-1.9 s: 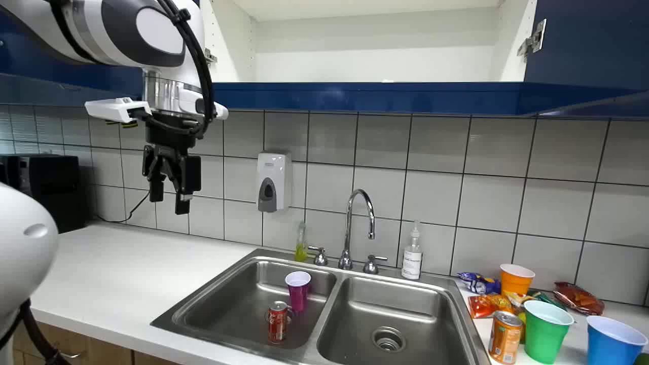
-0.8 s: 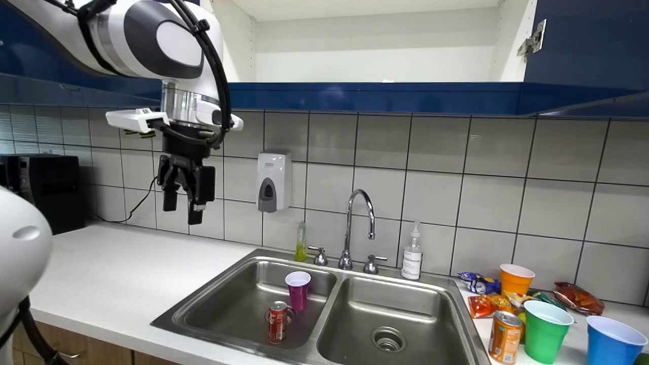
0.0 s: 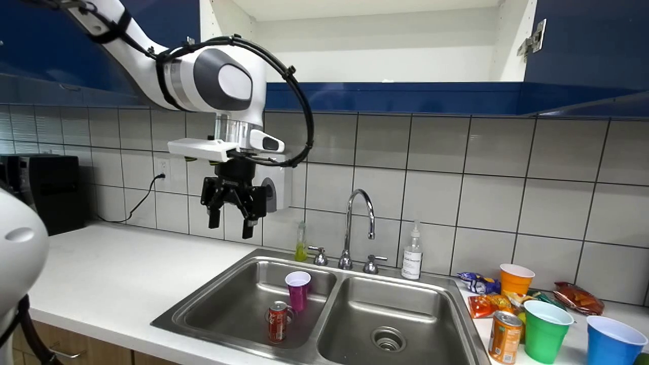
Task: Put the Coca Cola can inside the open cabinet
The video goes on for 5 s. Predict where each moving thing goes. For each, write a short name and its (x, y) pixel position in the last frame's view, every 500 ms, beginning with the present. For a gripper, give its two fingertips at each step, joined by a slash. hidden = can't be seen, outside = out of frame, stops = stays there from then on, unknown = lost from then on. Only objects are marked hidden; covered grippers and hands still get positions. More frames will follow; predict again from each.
gripper: (247, 237)/(215, 229) (266, 244)/(234, 237) (272, 258)/(241, 251) (278, 277)/(247, 271) (279, 293)/(249, 288) (275, 309)/(245, 304) (275, 315)/(245, 310) (276, 319)/(247, 315) (277, 325)/(248, 320) stops

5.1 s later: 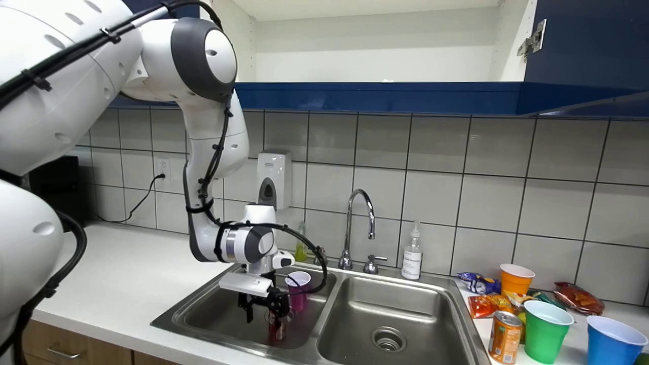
gripper: (278, 327)/(251, 322) (279, 327)/(253, 322) (282, 326)/(255, 321) (282, 325)/(256, 320) (283, 326)/(258, 320) (284, 325)/(259, 320) (284, 323)/(260, 319) (285, 323)/(261, 317) stops

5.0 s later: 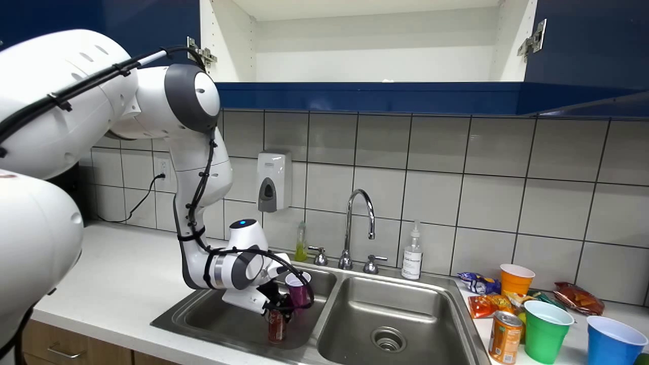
red Coca Cola can: (277, 322) (277, 322) (277, 322) (277, 322) (276, 322) (276, 321) (274, 314) (272, 310) (271, 306) (270, 302) (268, 297)
gripper: (288, 320)/(264, 315) (288, 319)/(265, 314) (287, 319)/(268, 315) (285, 319)/(270, 316) (285, 320)/(270, 316) (284, 319)/(269, 315) (283, 313)/(268, 309) (281, 309)/(265, 306) (279, 306)/(262, 303) (280, 298)/(262, 297) (278, 293)/(261, 292)

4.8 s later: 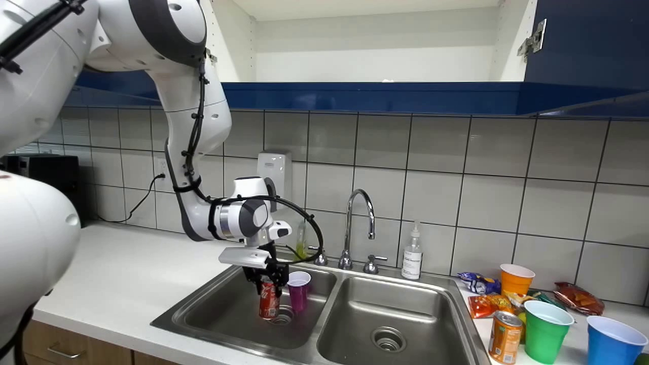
red Coca Cola can: (270, 300) (266, 292) (261, 284) (257, 276) (252, 267) (247, 258) (242, 249) (238, 240) (231, 229) (224, 217) (219, 199)
gripper: (279, 295)/(262, 294) (278, 288)/(260, 286) (274, 280)/(256, 279) (267, 273)/(248, 272) (262, 267)/(243, 265) (258, 256)/(239, 254) (255, 246)/(235, 244) (250, 236)/(230, 234) (243, 227)/(222, 226) (235, 214)/(213, 213) (231, 195)/(209, 195)

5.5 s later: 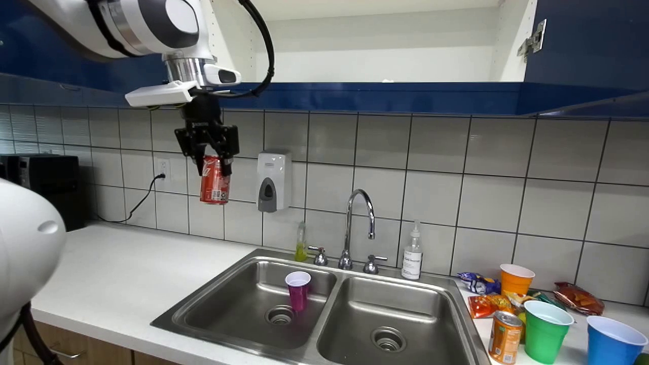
red Coca Cola can: (215, 180) (216, 158) (214, 133) (213, 114) (213, 96) (212, 80) (211, 66) (210, 56) (212, 48) (217, 43) (222, 37)
gripper: (228, 176)/(206, 176) (229, 153)/(207, 153) (226, 129)/(205, 130) (226, 108)/(205, 110) (225, 91)/(204, 93) (223, 74)/(203, 77) (222, 60)/(202, 63) (221, 49)/(201, 53) (223, 42)/(203, 46) (225, 32)/(204, 37) (233, 30)/(213, 34)

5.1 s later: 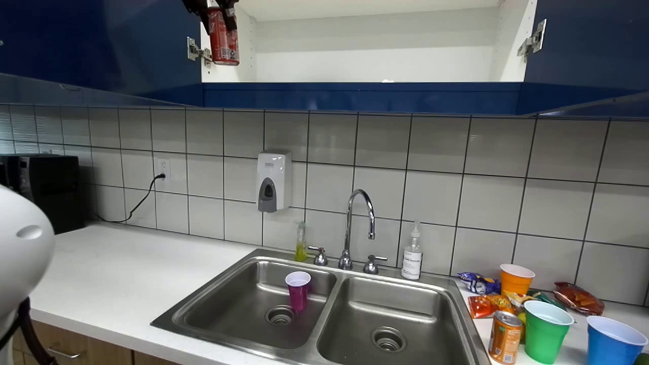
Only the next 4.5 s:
red Coca Cola can: (223, 36) (232, 40) (239, 41) (244, 41) (251, 42) (257, 44) (263, 46) (268, 44) (272, 52) (276, 58)
gripper: (234, 30)/(215, 34) (242, 34)/(223, 37) (249, 35)/(231, 38) (253, 36)/(235, 38) (259, 37)/(241, 40) (266, 40)/(249, 42) (272, 42)/(256, 44) (276, 39)/(260, 42) (280, 48)/(264, 50) (284, 54)/(269, 56)

